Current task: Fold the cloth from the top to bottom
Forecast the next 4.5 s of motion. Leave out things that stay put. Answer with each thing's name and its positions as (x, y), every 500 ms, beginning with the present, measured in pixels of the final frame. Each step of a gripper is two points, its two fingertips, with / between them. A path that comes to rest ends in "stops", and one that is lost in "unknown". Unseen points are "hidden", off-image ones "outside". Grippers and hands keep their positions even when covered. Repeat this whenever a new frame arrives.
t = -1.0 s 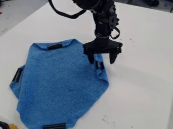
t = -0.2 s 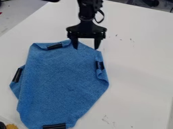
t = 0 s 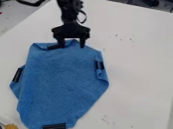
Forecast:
blue cloth: (59, 82) (59, 81) (58, 79) (58, 78) (58, 77) (59, 76) (58, 79) (57, 83) (57, 85) (56, 88)
black robot gripper: (63, 48)/(82, 48) (56, 46)/(73, 47) (54, 41)/(71, 43) (56, 40)/(69, 41) (58, 41)/(66, 41) (61, 43)/(65, 42) (67, 49)/(71, 49) (66, 76)/(73, 75) (65, 80)/(79, 79) (64, 83)/(85, 82)

